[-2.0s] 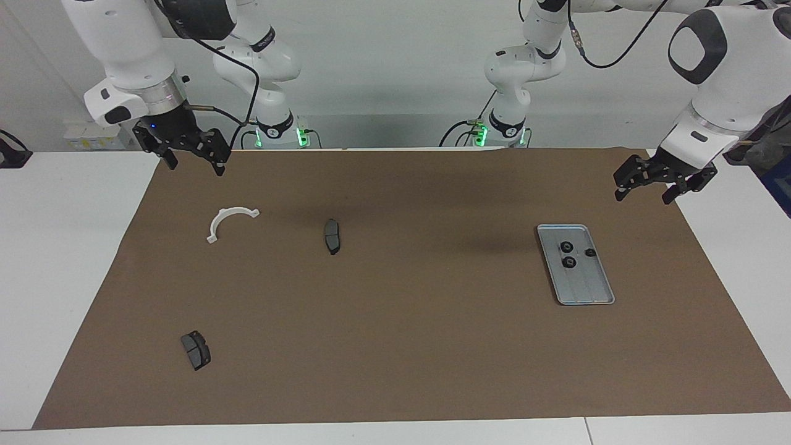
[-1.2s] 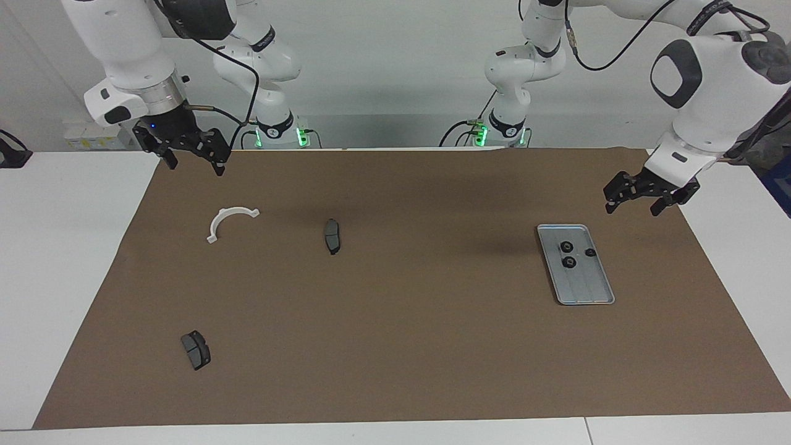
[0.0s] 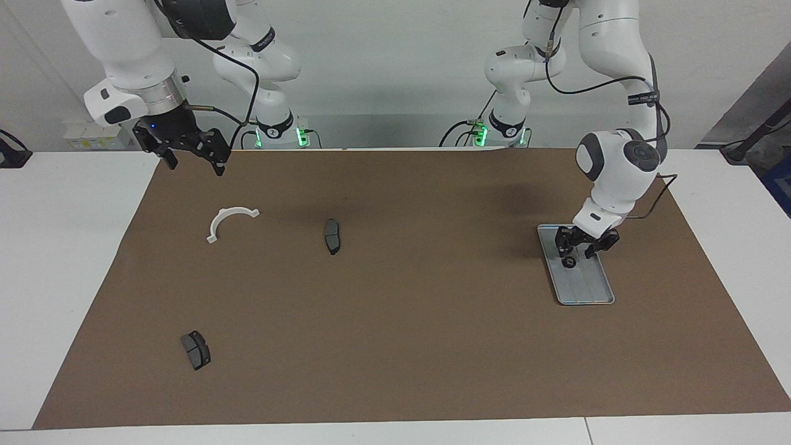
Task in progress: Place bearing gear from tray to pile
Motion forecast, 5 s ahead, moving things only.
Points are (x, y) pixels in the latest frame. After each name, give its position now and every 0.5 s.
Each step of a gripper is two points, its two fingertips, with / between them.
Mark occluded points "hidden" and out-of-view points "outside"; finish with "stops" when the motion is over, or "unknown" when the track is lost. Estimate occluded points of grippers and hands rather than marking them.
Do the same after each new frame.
black bearing gear: (569, 262) (569, 262) (572, 261) (533, 258) (447, 244) (403, 246) stops
robot's left gripper: (563, 256)/(587, 257) (557, 262)/(578, 264) (564, 263)/(576, 263) (528, 260)/(541, 260) (439, 246)/(452, 245) (396, 242)/(415, 241) (459, 260)/(491, 253) (543, 257)/(575, 252) (568, 248)/(595, 245) (565, 252)/(588, 248) (558, 250)/(578, 247)
robot's right gripper: (175, 166)/(219, 172) (175, 166)/(219, 172) (175, 166)/(219, 172) (175, 166)/(219, 172) (176, 166)/(219, 172) (173, 165)/(217, 171) (210, 181)/(254, 184) (297, 217)/(338, 218) (359, 239)/(396, 237) (382, 251)/(415, 249) (389, 248)/(417, 247)

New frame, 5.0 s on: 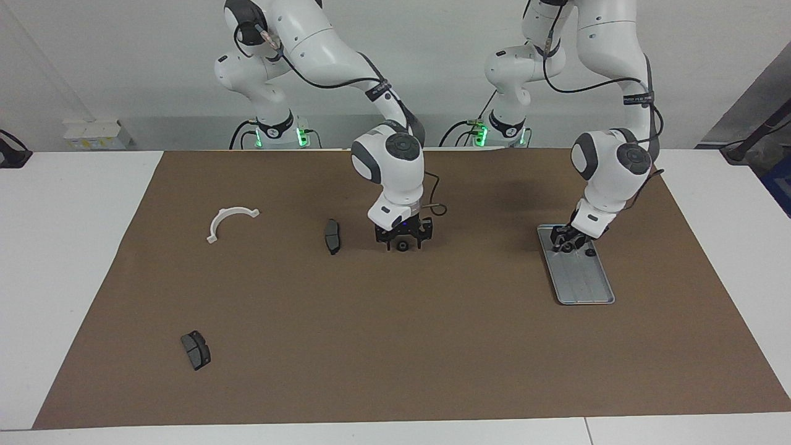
black bearing gear: (403, 246) (403, 246) (403, 246) (400, 247) (361, 254) (278, 266) (220, 268) (210, 272) stops
black bearing gear: (566, 246) (567, 248) (546, 257) (496, 253) (462, 248) (411, 228) (408, 240) stops
robot's left gripper: (558, 250)/(578, 247) (564, 251)/(575, 249) (545, 261)/(557, 258) (495, 258)/(506, 254) (459, 253)/(470, 250) (405, 232)/(418, 231) (403, 236)/(434, 232) (516, 267)/(546, 258) (584, 256)/(613, 252) (577, 248)/(601, 245) (576, 249)/(597, 247)
robot's right gripper: (389, 248)/(417, 247) (394, 243)/(417, 243) (393, 244)/(413, 243) (395, 249)/(406, 249) (355, 256)/(368, 256) (273, 267)/(287, 268) (215, 269)/(228, 269) (203, 273)/(216, 273) (194, 270)/(230, 268) (265, 253)/(302, 252) (342, 237)/(376, 236)

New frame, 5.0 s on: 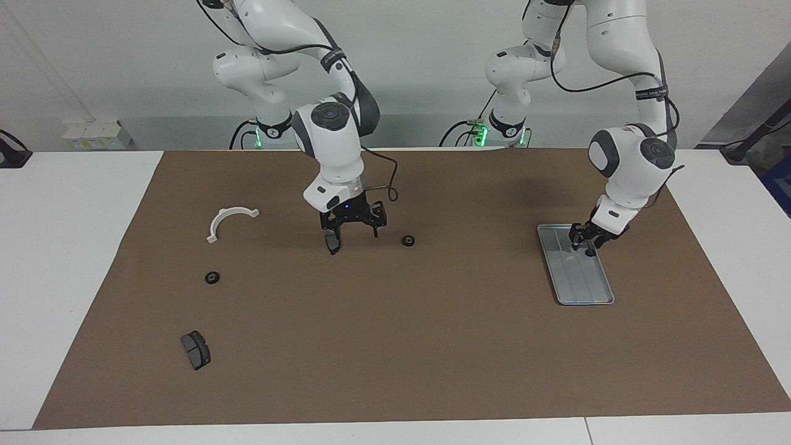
black bearing gear: (408, 240) (408, 240) (408, 240) (408, 240) (400, 241) (332, 249) (285, 256) (273, 260) stops
smaller black bearing gear: (591, 252) (591, 252) (581, 253) (577, 258) (524, 264) (453, 248) (407, 239) stops
robot's left gripper: (576, 249)/(597, 247) (579, 253)/(598, 250) (580, 256)/(592, 253) (576, 261)/(584, 260) (525, 268)/(533, 265) (447, 253)/(455, 251) (392, 237)/(410, 235) (420, 251)/(450, 242) (524, 249)/(558, 240) (584, 218)/(622, 213) (591, 215)/(630, 211)
robot's right gripper: (341, 237)/(375, 236) (367, 241)/(400, 239) (387, 246)/(416, 245) (396, 244)/(418, 244) (395, 245)/(407, 245) (319, 255)/(332, 257) (275, 261)/(288, 261) (263, 261)/(287, 261) (307, 252)/(339, 250) (361, 243)/(391, 241) (390, 247)/(417, 245)

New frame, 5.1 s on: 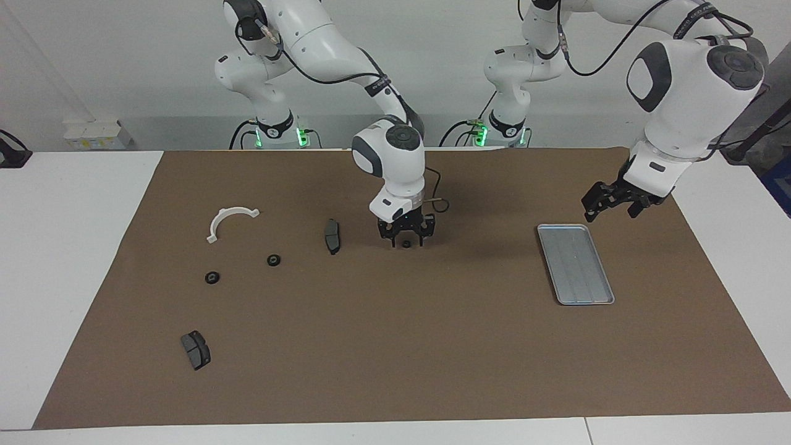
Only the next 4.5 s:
smaller black bearing gear: (405, 244) (405, 244) (405, 244) (383, 256) (315, 284) (256, 312) (241, 330) stops
robot's left gripper: (592, 218)/(631, 213) (599, 229)/(639, 225) (595, 233)/(635, 228) (603, 232)/(642, 227) stops
robot's right gripper: (394, 246)/(419, 245) (399, 246)/(417, 245) (400, 246)/(413, 246) (384, 257)/(393, 258) (307, 287)/(316, 288) (249, 315)/(258, 316) (225, 326)/(248, 329) (192, 276)/(235, 278) (172, 209)/(220, 210) (168, 174)/(216, 176)

